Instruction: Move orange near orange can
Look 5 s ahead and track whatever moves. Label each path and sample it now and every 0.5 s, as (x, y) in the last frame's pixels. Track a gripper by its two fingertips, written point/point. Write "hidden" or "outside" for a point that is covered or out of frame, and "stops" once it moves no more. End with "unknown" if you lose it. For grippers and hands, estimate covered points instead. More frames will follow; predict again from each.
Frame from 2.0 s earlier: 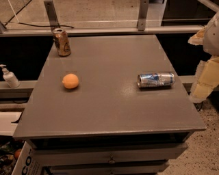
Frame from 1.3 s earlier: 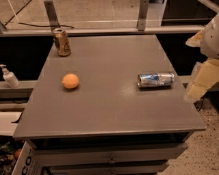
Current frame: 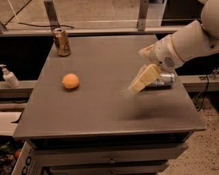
robot gripper: (131, 91)/(140, 52) (124, 92)/(131, 54) (117, 92)/(121, 56) (105, 95)/(108, 59) (93, 97)/(95, 60) (84, 99)/(85, 60) (82, 100)/(81, 60) (74, 101)/(75, 65) (67, 103)/(68, 69) (61, 100)/(63, 75) (62, 92)/(64, 76)

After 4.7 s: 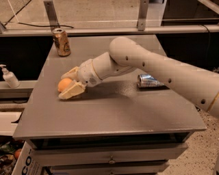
orange fruit: (66, 86) (69, 81) (73, 76) (77, 69) (77, 62) (79, 55) (81, 49) (79, 47) (78, 46) stops
robot gripper: (61, 97)/(62, 78) (63, 90)/(64, 75) (67, 83)/(69, 71) (70, 76)/(72, 65) (71, 69)/(73, 57) (73, 62)/(75, 51) (75, 55)/(77, 44) (73, 52)/(76, 43) (72, 51)/(75, 42) stops

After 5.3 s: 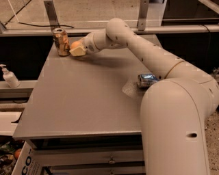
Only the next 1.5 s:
robot gripper: (70, 52)/(74, 43) (69, 57)/(79, 40) (70, 62)/(85, 36) (72, 61)/(87, 36)

